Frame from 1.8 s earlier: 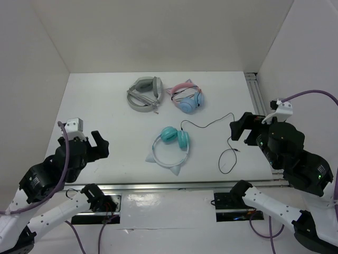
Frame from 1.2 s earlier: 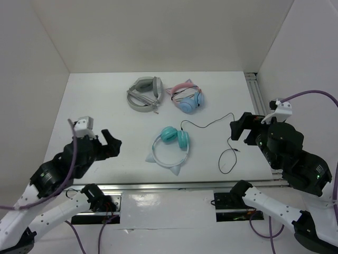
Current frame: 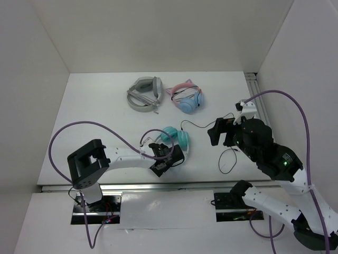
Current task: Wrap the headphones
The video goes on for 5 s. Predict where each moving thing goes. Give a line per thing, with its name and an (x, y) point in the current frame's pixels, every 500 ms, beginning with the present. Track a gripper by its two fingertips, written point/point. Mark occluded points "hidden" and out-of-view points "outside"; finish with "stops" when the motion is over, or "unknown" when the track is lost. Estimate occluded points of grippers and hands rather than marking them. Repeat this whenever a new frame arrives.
teal cat-ear headphones with black cable: (171, 148) (172, 153) (161, 156) (136, 115) (134, 108) (131, 107) (125, 104) (122, 101) (120, 100) (125, 107) (156, 139)
robot's left gripper: (161, 171)/(171, 161) (158, 170)/(161, 167) (142, 169)/(143, 169) (108, 118)/(110, 118) (106, 109)/(108, 109) (98, 102)/(100, 102) (93, 104)/(94, 104) (90, 100)/(92, 100) (88, 100)/(89, 100) (88, 102)/(90, 101) (136, 120)/(137, 121)
robot's right gripper: (209, 130)/(228, 127) (207, 131)/(226, 128) (204, 137)/(221, 131) (184, 138)/(196, 131) (160, 141)/(171, 130) (171, 132)/(172, 131) (169, 134)/(181, 123) (167, 138)/(178, 128) (177, 129)/(177, 129) (184, 131)/(184, 131) (191, 128)/(191, 128)

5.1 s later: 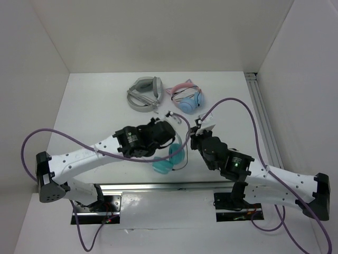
teal cat-ear headphones with black cable: (167, 150) (163, 166) (162, 164) (165, 162) (166, 150) (160, 133) (135, 126) (157, 142) (163, 149) (162, 152) (159, 152)
robot's left gripper: (146, 129)/(147, 130) (154, 144)/(155, 145) (154, 145)/(155, 147) (150, 137)/(151, 139) (150, 130)/(151, 131) (135, 118)/(137, 118) (101, 118)/(103, 118) (130, 127)/(132, 127) (143, 130)/(144, 131) (146, 136)/(147, 137) (140, 135)/(141, 136)
robot's right gripper: (190, 128)/(190, 128) (189, 129)/(189, 129) (184, 132)/(184, 132) (172, 133)/(172, 133) (161, 139)/(164, 134) (159, 141)/(159, 141) (188, 116)/(188, 116) (194, 102)/(194, 102) (176, 109)/(176, 109) (175, 114)/(175, 114) (178, 113)/(178, 113)

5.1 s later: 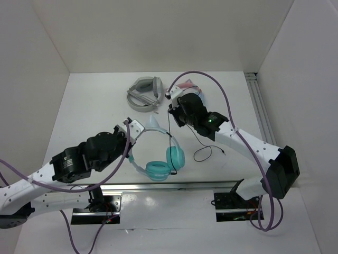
teal cat-ear headphones with black cable: (157, 152) (154, 143) (150, 128) (140, 114) (134, 104) (128, 99) (126, 100) (123, 101) (132, 108) (143, 132) (150, 144)
robot's left gripper: (137, 134)/(138, 135) (130, 127)/(131, 128) (122, 119)/(123, 120) (110, 114)/(112, 114) (101, 107)/(103, 107) (101, 106)/(103, 105) (97, 107)/(99, 107) (96, 109)/(97, 108) (105, 111)/(106, 111) (121, 129)/(122, 129) (126, 133)/(128, 134)
robot's right gripper: (174, 115)/(174, 115) (161, 134)/(161, 134) (155, 147)/(156, 146) (154, 152)/(154, 152) (153, 167)/(153, 167) (146, 187)/(146, 187) (139, 197)/(139, 197) (133, 201)/(133, 201) (130, 188)/(130, 188) (154, 128)/(154, 128) (154, 118)/(154, 118)

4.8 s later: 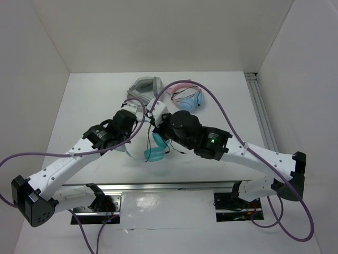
teal cat-ear headphones with black cable: (146, 140) (153, 149) (152, 154) (152, 153) (148, 134) (144, 123) (144, 118) (143, 112) (139, 110) (127, 103) (134, 108)
robot's left gripper: (124, 133)/(125, 133) (140, 141)/(141, 142) (136, 142)/(137, 143) (131, 135)/(132, 136) (117, 122)/(119, 122) (117, 118)/(118, 118) (117, 117)/(119, 117) (114, 112)/(116, 112) (111, 114)/(112, 113) (98, 111)/(100, 110) (107, 116)/(108, 116)
robot's right gripper: (153, 122)/(153, 122) (169, 107)/(169, 107) (169, 111)/(169, 111) (163, 123)/(164, 121) (158, 132)/(158, 132) (151, 139)/(151, 139) (146, 145)/(146, 145) (147, 154)/(148, 154) (147, 159)/(147, 159) (140, 164)/(140, 164) (127, 156)/(127, 156)

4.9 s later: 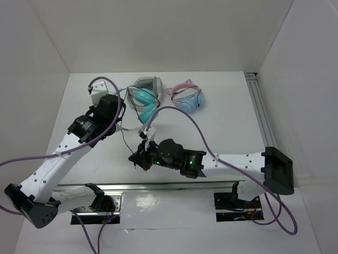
teal cat-ear headphones with black cable: (135, 108) (128, 111) (121, 108) (132, 123) (146, 141) (149, 149) (152, 152) (153, 150) (154, 148) (154, 147) (156, 146)
robot's left gripper: (108, 113)/(109, 113) (100, 116)/(102, 116) (92, 112)/(93, 112) (110, 124)/(112, 124) (124, 133)/(125, 134) (129, 139)/(130, 140) (133, 141)/(134, 142) (134, 140)/(136, 140) stops
robot's right gripper: (129, 158)/(129, 158) (134, 148)/(134, 148) (140, 158)/(140, 158) (135, 142)/(135, 142) (148, 132)/(148, 132) (158, 135)/(158, 135) (161, 135)/(161, 134) (162, 131)/(163, 131) (164, 129)/(164, 129) stops

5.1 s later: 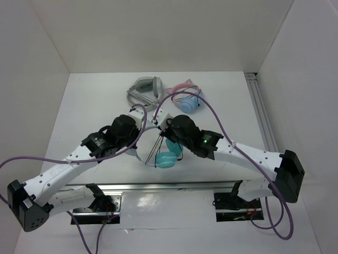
teal cat-ear headphones with black cable: (156, 146) (156, 146) (155, 146) (148, 151) (142, 146) (124, 121) (109, 105) (101, 98) (102, 95) stops
robot's left gripper: (137, 138)/(138, 138) (137, 137)/(138, 137) (136, 136)/(137, 137) (129, 142)/(130, 142) (122, 139)/(123, 140) (101, 127)/(102, 126) (92, 104)/(93, 104) (86, 110)/(87, 109) (86, 111)/(96, 101) (79, 90)/(91, 76) (85, 133)/(103, 128)
robot's right gripper: (166, 127)/(166, 126) (170, 121)/(171, 120) (171, 123)/(175, 119) (176, 118)/(191, 108) (175, 109)/(193, 102) (171, 126)/(187, 119) (163, 144)/(177, 136) (156, 152)/(171, 142) (151, 158)/(165, 148) (154, 147)/(170, 138) (187, 141)/(205, 134)

